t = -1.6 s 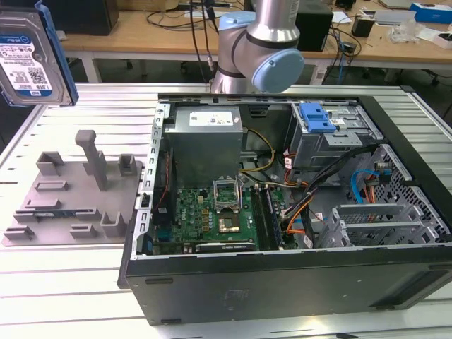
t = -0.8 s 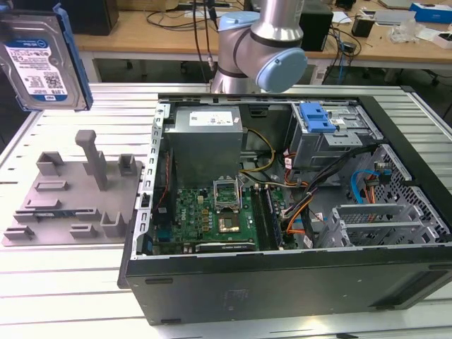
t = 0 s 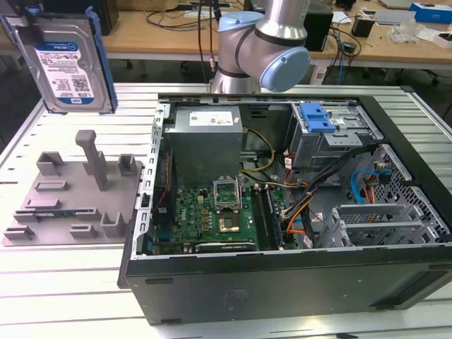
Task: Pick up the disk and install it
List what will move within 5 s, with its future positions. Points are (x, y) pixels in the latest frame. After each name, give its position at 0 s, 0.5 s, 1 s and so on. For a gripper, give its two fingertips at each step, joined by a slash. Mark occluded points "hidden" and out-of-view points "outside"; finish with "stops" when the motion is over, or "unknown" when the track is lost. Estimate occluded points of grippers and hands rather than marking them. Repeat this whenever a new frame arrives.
hard disk in blue caddy: (68, 66) (82, 67) (96, 68) (111, 69) (125, 70) (140, 70) (154, 71) (167, 77) (179, 84) (191, 92) (217, 105)
gripper: (41, 42)/(34, 51) (60, 44)/(54, 53) (75, 45)/(69, 54) (91, 46)/(87, 55) (104, 44)/(100, 53) (117, 43)/(113, 51) (132, 43)/(129, 52) (145, 47)/(142, 57) (156, 53)/(154, 63) (169, 61)/(168, 72) (196, 76)/(196, 88)

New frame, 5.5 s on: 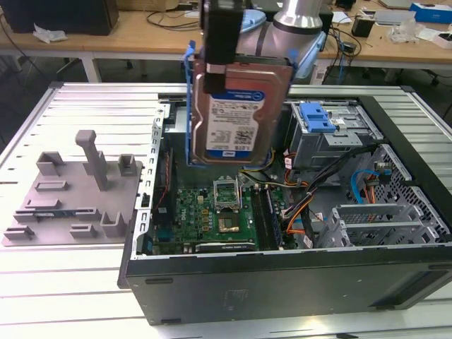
hard disk in blue caddy: (237, 114) (258, 120) (278, 126) (295, 131) (312, 136) (315, 137) (316, 137) (316, 137) (316, 137) (318, 137) (320, 139)
gripper: (216, 83)/(217, 96) (239, 89)/(242, 103) (259, 94)/(263, 108) (285, 100)/(291, 115) (291, 101)/(298, 117) (291, 101)/(298, 117) (292, 102)/(298, 117) (292, 102)/(299, 117) (291, 102)/(298, 117) (294, 103)/(300, 118) (294, 104)/(301, 120)

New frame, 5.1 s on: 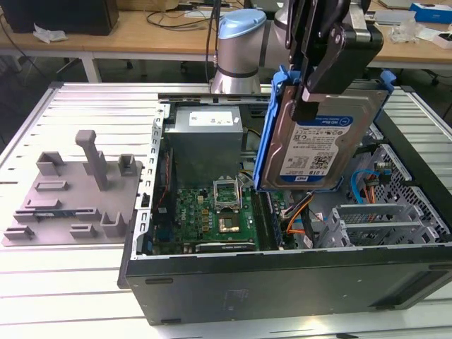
hard disk in blue caddy: (320, 139) (325, 140) (333, 142) (345, 144) (358, 147) (370, 150) (382, 152) (393, 152) (403, 153) (414, 154) (415, 156)
gripper: (295, 105)/(302, 120) (301, 106)/(308, 122) (302, 108)/(309, 124) (309, 110)/(317, 126) (329, 113)/(338, 129) (345, 115)/(355, 132) (373, 117)/(384, 134) (394, 118)/(407, 135) (403, 118)/(416, 136) stops

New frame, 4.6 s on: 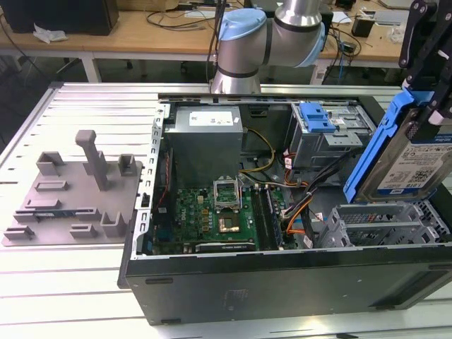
hard disk in blue caddy: (416, 155) (414, 156) (412, 158) (411, 160) (410, 161) (409, 162) (409, 164) (408, 166) (407, 167) stops
gripper: (403, 119)/(417, 136) (402, 121)/(416, 138) (401, 123)/(414, 140) (400, 125)/(413, 142) (399, 126)/(412, 144) (398, 128)/(411, 145) (397, 130)/(410, 147) (396, 132)/(409, 149) (396, 133)/(408, 151) stops

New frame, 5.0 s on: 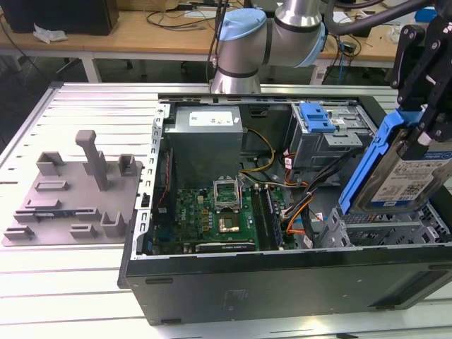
hard disk in blue caddy: (406, 169) (406, 171) (406, 173) (407, 174) (406, 176) (406, 178) (405, 179) (404, 182) (402, 185) (399, 189) (397, 192)
gripper: (396, 136)/(408, 154) (396, 137)/(408, 155) (396, 138)/(409, 156) (397, 140)/(409, 158) (396, 143)/(409, 161) (395, 144)/(407, 162) (395, 145)/(407, 163) (394, 148)/(406, 166) (392, 151)/(404, 169) (390, 155)/(401, 173) (387, 159)/(399, 177)

